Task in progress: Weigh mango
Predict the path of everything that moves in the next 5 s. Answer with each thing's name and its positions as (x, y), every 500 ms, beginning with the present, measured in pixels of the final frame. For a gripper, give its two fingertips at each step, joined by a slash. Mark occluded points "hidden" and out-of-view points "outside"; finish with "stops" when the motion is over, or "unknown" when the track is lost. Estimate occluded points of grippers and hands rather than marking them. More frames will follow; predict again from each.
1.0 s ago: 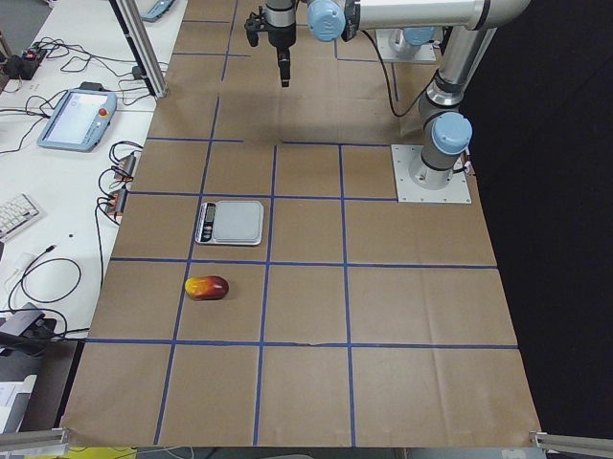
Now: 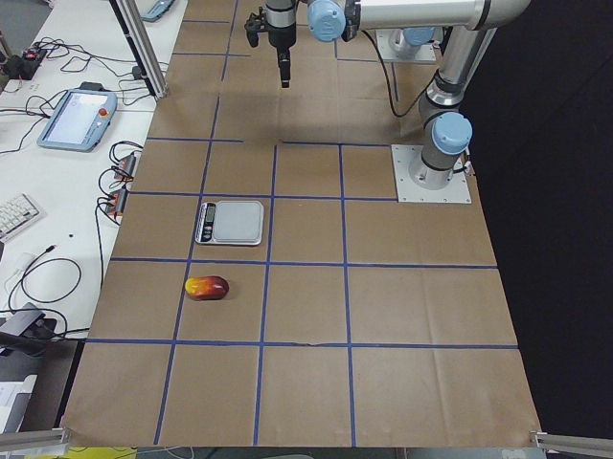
red and yellow mango: (207, 288) (207, 288) (207, 288) (207, 288) (207, 288) (207, 288) (207, 288) (206, 287) (208, 269) (219, 240) (229, 215)
robot's left gripper: (286, 87)/(284, 68) (285, 88)/(283, 69) (279, 103)/(277, 83) (277, 178)/(271, 154) (246, 250)/(241, 223) (209, 295)/(212, 266) (209, 303)/(212, 275) (210, 300)/(211, 279) (213, 277)/(213, 258) (230, 234)/(232, 217) (233, 225)/(236, 208)

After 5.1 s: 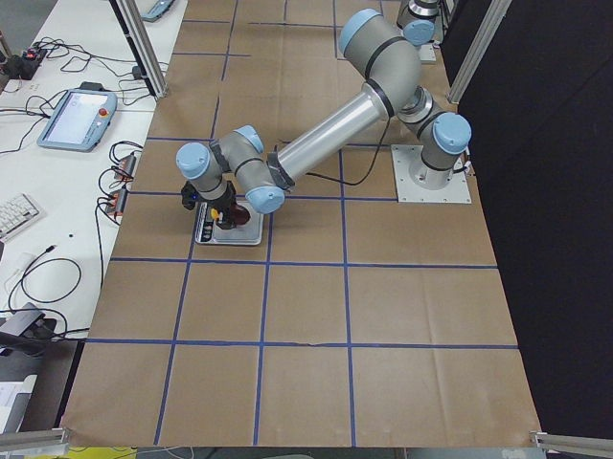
robot's left gripper: (234, 225)/(236, 208) (232, 221)/(234, 197) (228, 168)/(232, 144) (255, 103)/(258, 83) (275, 79)/(275, 60) stops

